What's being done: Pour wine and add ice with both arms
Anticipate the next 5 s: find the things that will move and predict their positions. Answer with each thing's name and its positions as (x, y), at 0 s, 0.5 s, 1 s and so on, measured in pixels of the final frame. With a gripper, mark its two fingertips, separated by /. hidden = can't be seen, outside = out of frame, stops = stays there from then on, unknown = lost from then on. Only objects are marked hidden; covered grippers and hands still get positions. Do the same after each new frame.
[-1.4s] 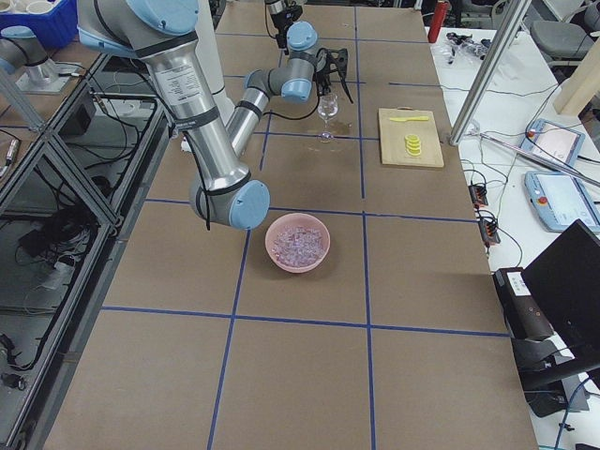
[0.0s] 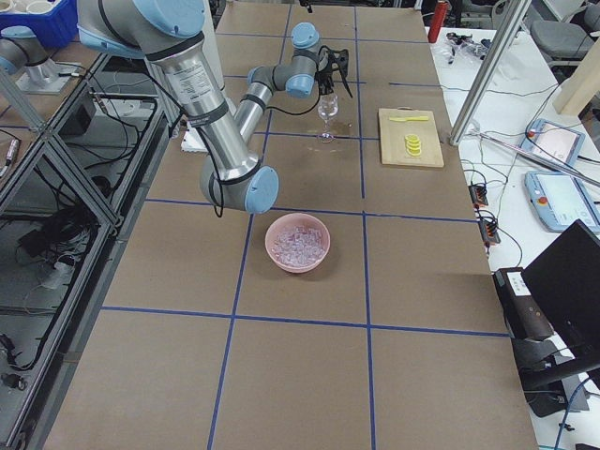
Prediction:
robot's left gripper: (320, 3)/(309, 14) outside outside outside outside outside outside stops
robot's right gripper: (331, 88)/(331, 93) (331, 81)/(331, 98) (336, 76)/(334, 98) (348, 79)/(345, 100) (358, 114)/(360, 135) (357, 181)/(368, 202) (345, 232)/(356, 261) (338, 258)/(345, 290) (324, 282)/(329, 315) (330, 292)/(332, 326) (333, 287)/(335, 321)

